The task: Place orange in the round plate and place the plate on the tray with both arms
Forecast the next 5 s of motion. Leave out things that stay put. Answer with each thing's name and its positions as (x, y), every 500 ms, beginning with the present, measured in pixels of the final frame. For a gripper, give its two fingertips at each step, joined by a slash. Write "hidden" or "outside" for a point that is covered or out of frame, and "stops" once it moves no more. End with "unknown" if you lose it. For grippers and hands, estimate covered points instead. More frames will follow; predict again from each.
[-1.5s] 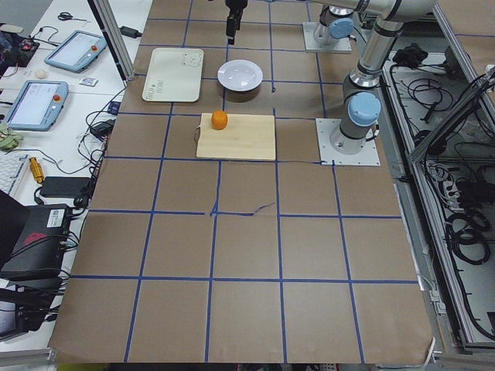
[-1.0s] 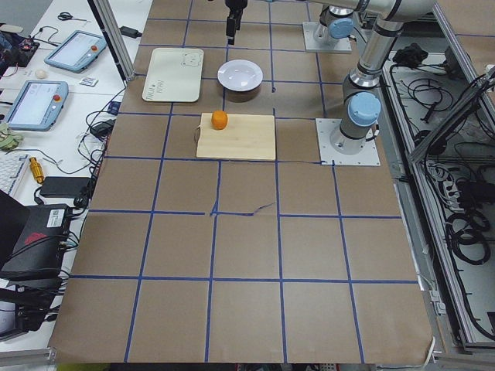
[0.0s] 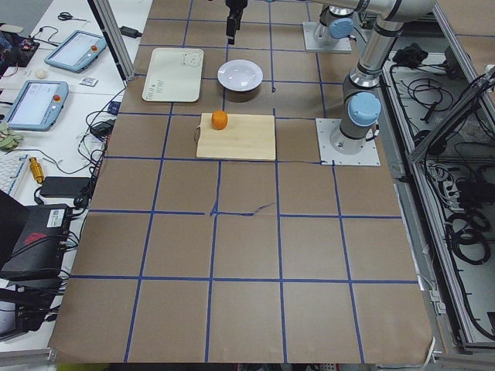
orange: (220, 120) (220, 120) (220, 120) (220, 120) (220, 120) (220, 120) (220, 120) (221, 106) (224, 85) (240, 71) (243, 72)
robot's left gripper: (232, 45)/(237, 31) (232, 45)/(237, 31) (231, 45)/(237, 32) (228, 64)/(233, 50) (221, 98)/(224, 85) (220, 120)/(223, 107) (222, 126)/(224, 114) (219, 117)/(221, 107) (228, 92)/(228, 83) (245, 75)/(242, 67) (250, 78)/(246, 69)

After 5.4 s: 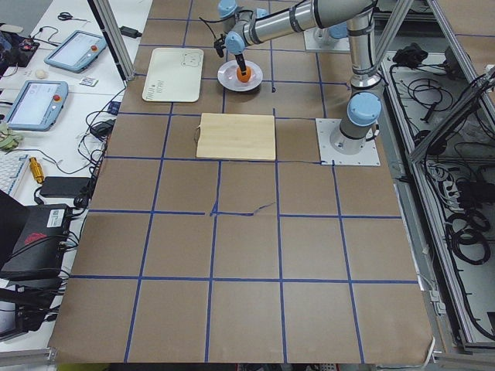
orange: (244, 74) (244, 74) (244, 74) (244, 73) (244, 73) (244, 73) (243, 75) (242, 75) (234, 71) (218, 65) (201, 59)
white round plate: (240, 75) (240, 75) (240, 75) (240, 75) (240, 75) (240, 75) (239, 76) (238, 75) (231, 72) (215, 65) (198, 59)
robot's left gripper: (244, 73)/(239, 62) (242, 47)/(238, 34) (249, 28)/(247, 13) (243, 35)/(245, 20) (239, 50)/(241, 35) stops
robot's right gripper: outside outside (226, 22)/(227, 16) (235, 53)/(236, 49) (239, 64)/(240, 62) (240, 66)/(241, 65) (240, 68)/(242, 67) (241, 69)/(242, 68) (240, 67)/(240, 67) (229, 59)/(229, 59) (208, 51)/(209, 51)

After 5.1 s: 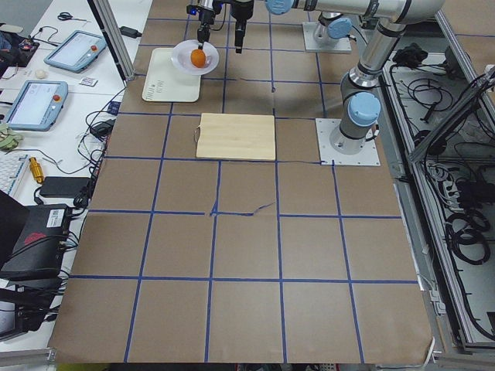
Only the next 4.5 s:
orange: (198, 58) (185, 64) (177, 68) stops
white round plate: (195, 57) (182, 63) (174, 67) stops
robot's right gripper: (202, 52)/(202, 52) (181, 56)/(182, 56) (182, 60)/(183, 60) (182, 53)/(188, 51) (189, 29)/(195, 23) outside outside outside stops

